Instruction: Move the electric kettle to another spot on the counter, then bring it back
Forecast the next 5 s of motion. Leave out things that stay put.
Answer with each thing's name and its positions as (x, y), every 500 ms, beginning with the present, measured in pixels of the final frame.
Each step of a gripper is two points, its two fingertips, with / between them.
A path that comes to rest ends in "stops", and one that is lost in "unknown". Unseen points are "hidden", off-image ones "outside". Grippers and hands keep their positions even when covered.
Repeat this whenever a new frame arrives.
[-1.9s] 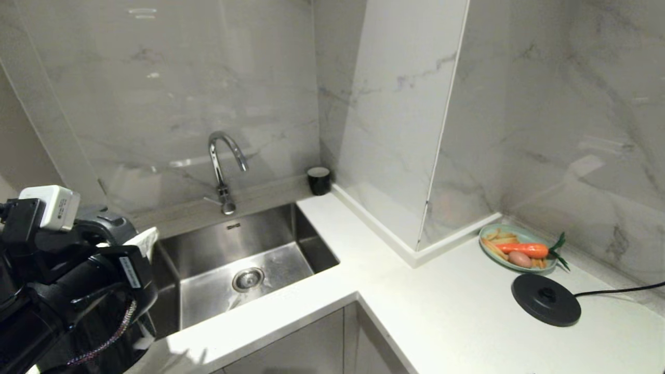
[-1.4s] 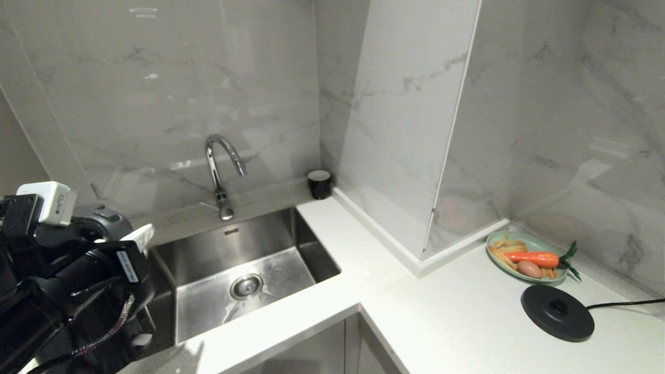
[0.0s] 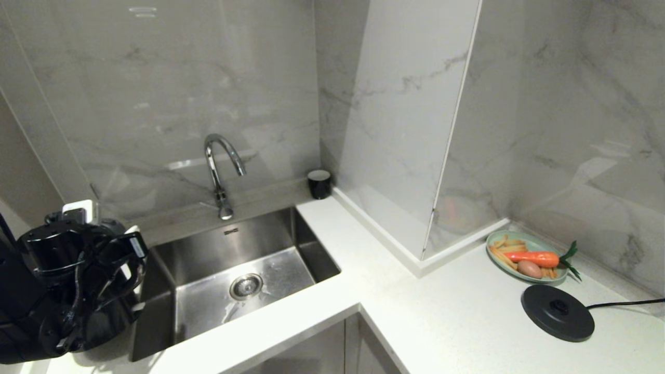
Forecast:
black electric kettle: (81, 285) (77, 290) (74, 295) stops
robot's left gripper: (118, 228)/(131, 225) (116, 249)/(130, 245) (121, 264)/(133, 261) (117, 268)/(138, 262) (105, 269)/(148, 257) (104, 275)/(156, 261) (103, 294)/(159, 278) (90, 302)/(151, 284) (91, 268)/(156, 256) (49, 253)/(126, 243) outside/(50, 265)

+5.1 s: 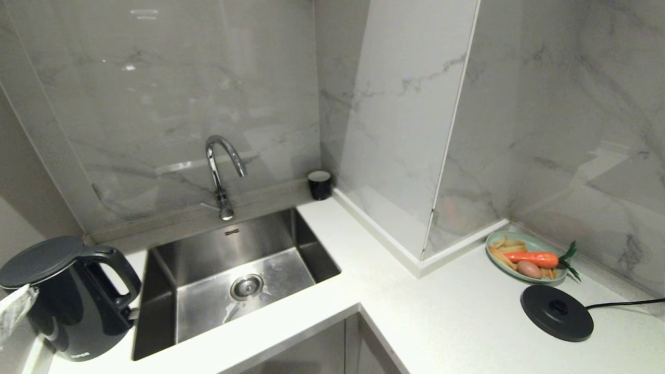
black electric kettle: (71, 297) (71, 297) (71, 297) (71, 297) (71, 297) (71, 297) (71, 297) (71, 297) (71, 297) (71, 297) (48, 313)
robot's left gripper: outside/(20, 276) outside outside outside outside outside outside outside outside outside outside

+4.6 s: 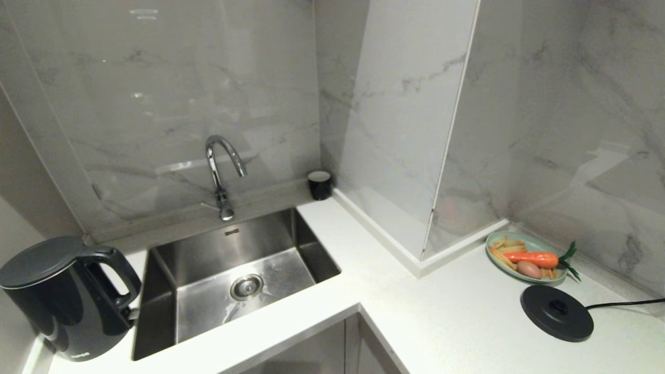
black electric kettle: (71, 297) (43, 317) (15, 337) hidden hidden hidden hidden hidden hidden hidden hidden

